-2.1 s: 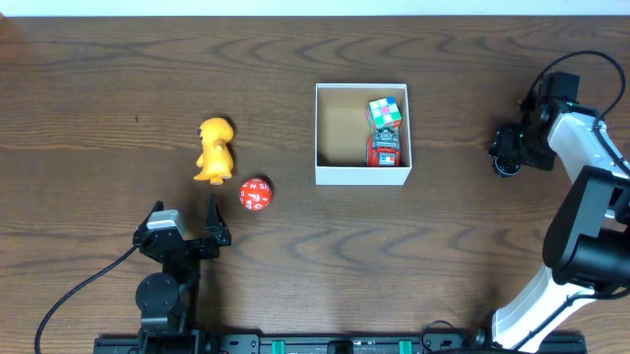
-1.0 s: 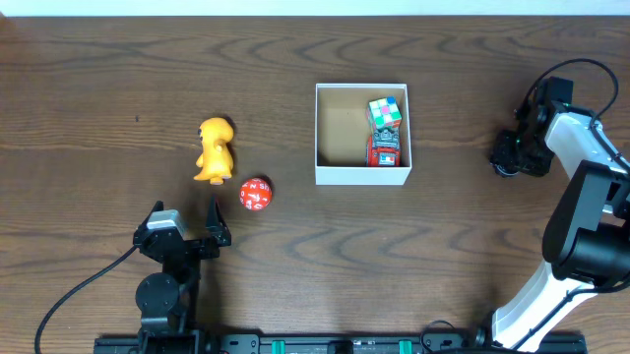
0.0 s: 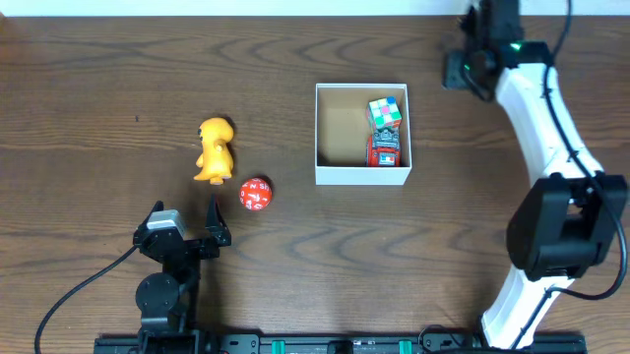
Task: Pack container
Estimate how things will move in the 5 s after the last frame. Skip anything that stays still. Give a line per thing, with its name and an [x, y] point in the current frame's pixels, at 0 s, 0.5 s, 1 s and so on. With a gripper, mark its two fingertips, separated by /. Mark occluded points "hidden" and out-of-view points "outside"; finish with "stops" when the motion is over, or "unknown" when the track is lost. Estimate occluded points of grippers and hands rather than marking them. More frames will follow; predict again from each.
robot's right gripper: [447, 72]/[470, 72] [365, 63]/[389, 56] [340, 90]/[361, 83] [344, 108]/[365, 101] [344, 116]/[365, 109] [343, 120]/[373, 110] [346, 81]/[378, 70] [490, 19]/[548, 22] [510, 37]/[565, 45] stops

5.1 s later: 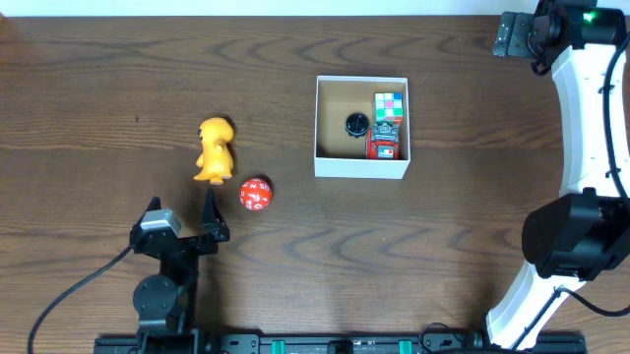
yellow toy dinosaur: [215, 151] [215, 151] [215, 151] [215, 151] [216, 151] [216, 150] [214, 140] [232, 122] [280, 109] [327, 96] [342, 106]
robot's left gripper: [158, 196]/[209, 190] [130, 104]/[189, 93] [178, 81]/[226, 75] [192, 133]/[236, 127] [196, 152]/[238, 145] [208, 144]/[223, 142] [214, 142]/[215, 142] [207, 79]/[209, 79] [308, 34]/[309, 34] [351, 78]/[352, 78] [343, 103]/[344, 103]

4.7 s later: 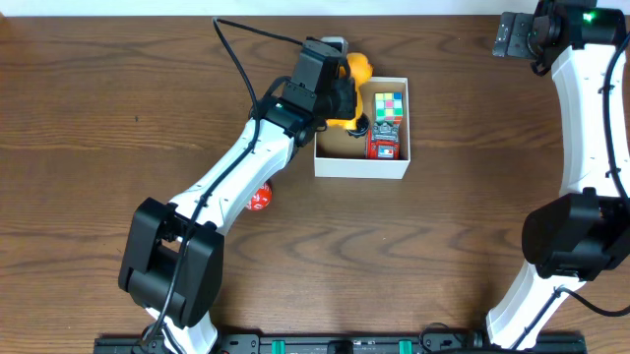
yellow toy dinosaur: [346, 91] [341, 109] [340, 117] [339, 124] stops
red die with white letters: [255, 194] [255, 194] [255, 194] [255, 194] [255, 194] [255, 194] [255, 194] [259, 182] [264, 170] [306, 36] [364, 69]
robot's left gripper: [348, 88]/[349, 88] [343, 104]/[345, 104] [342, 119]/[343, 119] [331, 115]/[356, 111] [291, 96]/[319, 88] [242, 176]/[285, 163] [229, 189]/[270, 174] [254, 194]/[271, 189] [261, 165]/[265, 164] [306, 31]/[311, 31] [365, 62]/[370, 64]

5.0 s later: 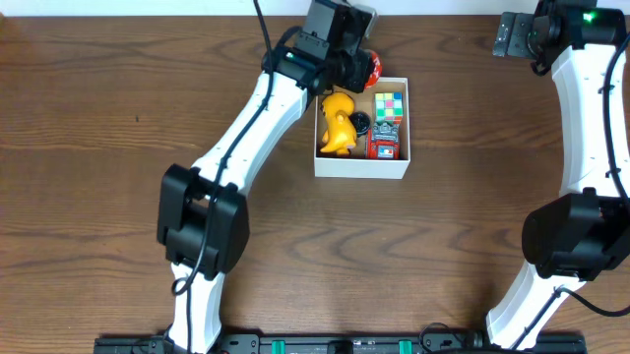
red die with white letters: [364, 69] [363, 89] [362, 109] stops
robot's left gripper: [365, 62]/[370, 64] [351, 65]/[375, 75] [346, 68]/[377, 80] [306, 51]/[340, 58] [120, 51]/[165, 32] [84, 72]/[128, 47] stops
robot's right gripper: [510, 37]/[564, 45] [510, 37]/[564, 45] [510, 37]/[564, 45] [510, 37]/[564, 45] [509, 37]/[564, 45] [509, 37]/[564, 45] [510, 37]/[564, 45] [510, 37]/[564, 45] [509, 37]/[564, 45] [491, 37]/[544, 46] [495, 38]/[572, 26]

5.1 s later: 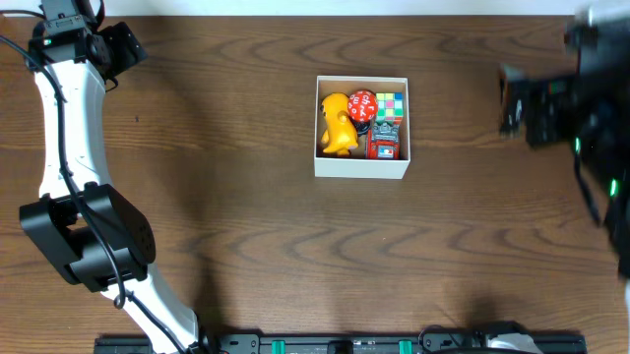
robot's right gripper: [499, 62]/[577, 48] [487, 170]/[556, 162] [469, 190]/[528, 185] [465, 196]/[522, 192] [461, 196]/[517, 192] [457, 199]/[512, 195] stops

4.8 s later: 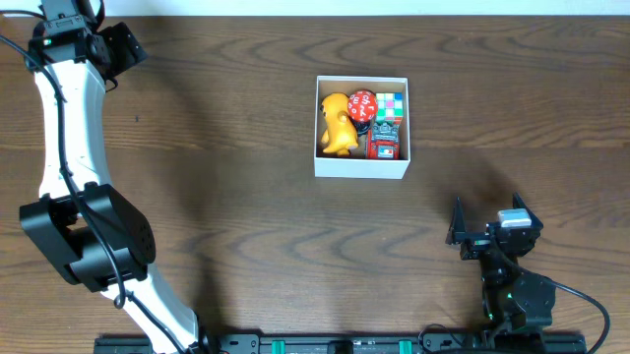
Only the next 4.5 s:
robot's left gripper: [83, 72]/[127, 48] [92, 34]/[150, 21] [88, 72]/[176, 76] [118, 114]/[193, 115] [150, 162]/[212, 163] [158, 179]/[217, 182] [163, 185]/[220, 188] [174, 196]/[225, 196] stops

